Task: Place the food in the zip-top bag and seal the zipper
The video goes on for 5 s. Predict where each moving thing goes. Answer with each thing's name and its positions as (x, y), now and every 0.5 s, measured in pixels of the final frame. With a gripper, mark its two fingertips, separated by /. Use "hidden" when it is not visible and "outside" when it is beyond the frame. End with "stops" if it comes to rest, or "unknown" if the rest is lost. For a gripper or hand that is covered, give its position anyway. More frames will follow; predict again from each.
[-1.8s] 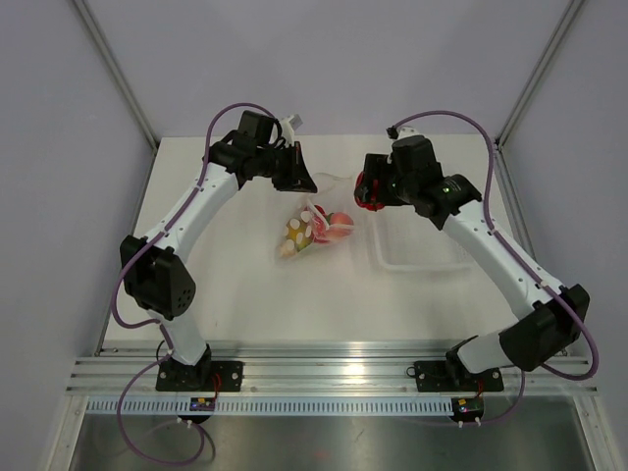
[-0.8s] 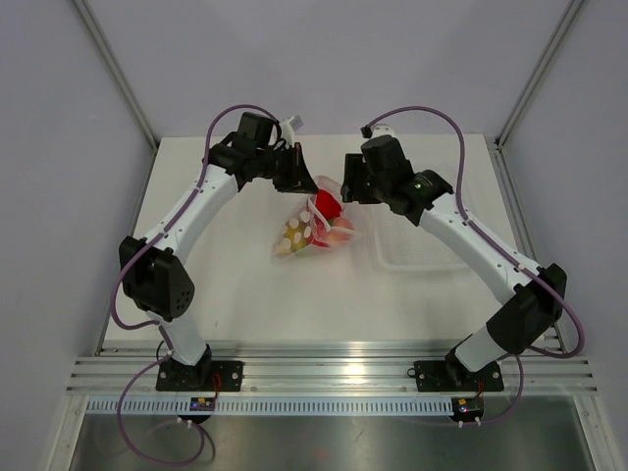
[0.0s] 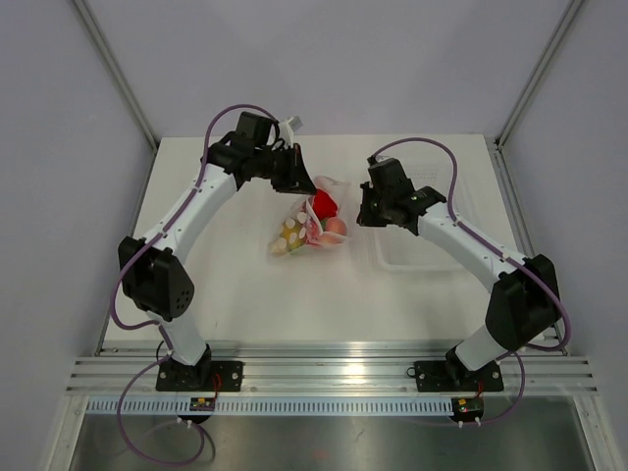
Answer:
clear polka-dot zip-top bag: (313, 220) (318, 214) (321, 211) (322, 214) (319, 216) (315, 226) (311, 237) (311, 238) (311, 239) (311, 241) (310, 245)
red bell pepper: (325, 204) (330, 201) (334, 198) (338, 206) (337, 211) (334, 222) (334, 234) (333, 234) (334, 236) (335, 238) (336, 243)
pink peach: (334, 231) (329, 225) (323, 223) (320, 226) (312, 230) (303, 239) (297, 248) (296, 249) stops
round red fruit: (315, 229) (317, 223) (321, 216) (327, 219) (324, 225) (319, 239) (316, 252) (315, 253) (314, 254) stops
green and yellow toy food: (290, 235) (297, 235) (301, 235) (301, 237) (300, 241) (298, 255) (296, 270) stops
robot's left gripper: (316, 191)/(316, 191) (295, 187)/(314, 189) (320, 205)/(339, 220) (324, 211)/(340, 226) (333, 225)/(333, 225) (320, 223)/(320, 223) (318, 237)/(318, 237) (317, 239)/(317, 239) (316, 241)/(316, 241) (311, 231)/(317, 245) (320, 191)/(330, 212)
robot's right gripper: (359, 220)/(359, 220) (352, 208)/(352, 208) (345, 203)/(345, 203) (339, 204)/(339, 204) (337, 194)/(352, 201) (357, 209)/(376, 199) (355, 213)/(365, 197) (345, 203)/(349, 188) (332, 208)/(333, 200) (333, 208)/(333, 208) (335, 216)/(335, 216)

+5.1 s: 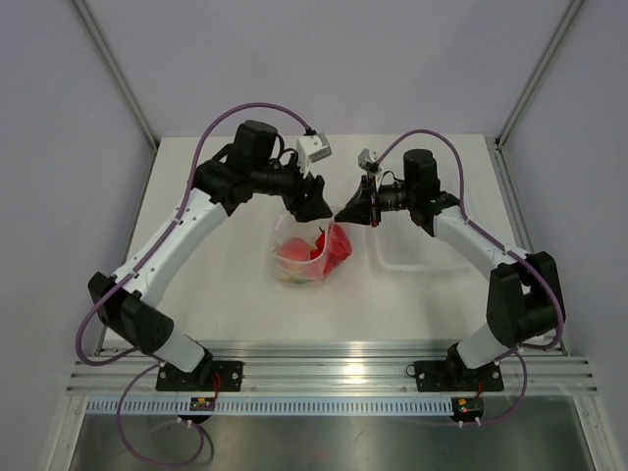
clear polka-dot zip-top bag: (310, 246) (311, 247) (311, 247) (313, 247) (318, 244) (325, 239) (331, 229) (327, 224) (318, 211) (288, 200) (273, 203)
red bell pepper: (337, 243) (338, 246) (338, 246) (339, 245) (344, 241) (352, 233) (356, 223) (353, 224) (346, 213) (314, 204) (296, 206)
pink peach: (294, 253) (294, 257) (295, 258) (297, 257) (302, 253) (306, 246) (306, 231) (301, 221) (292, 209) (263, 202) (245, 204)
round red fruit: (315, 259) (316, 261) (317, 261) (319, 260) (324, 257) (331, 252) (333, 240) (327, 237) (319, 225) (289, 213) (271, 212)
green and yellow toy food: (297, 272) (298, 275) (298, 275) (300, 274) (306, 268) (316, 257) (319, 245) (312, 244) (306, 233) (286, 201) (275, 188)
robot's left gripper: (323, 194)/(333, 214) (341, 211)/(345, 218) (343, 212)/(345, 217) (346, 216)/(346, 216) (347, 216)/(347, 217) (339, 214)/(339, 214) (308, 215)/(308, 216) (275, 217)/(275, 218) (266, 206)/(266, 206) (235, 147)/(239, 148) (216, 172)/(243, 172)
robot's right gripper: (335, 218)/(335, 218) (336, 221)/(336, 221) (336, 222)/(336, 222) (337, 223)/(337, 223) (342, 219)/(342, 219) (355, 206)/(355, 206) (362, 195)/(362, 195) (365, 189)/(365, 189) (360, 182)/(360, 182) (331, 150)/(332, 149) (316, 219)/(330, 202)

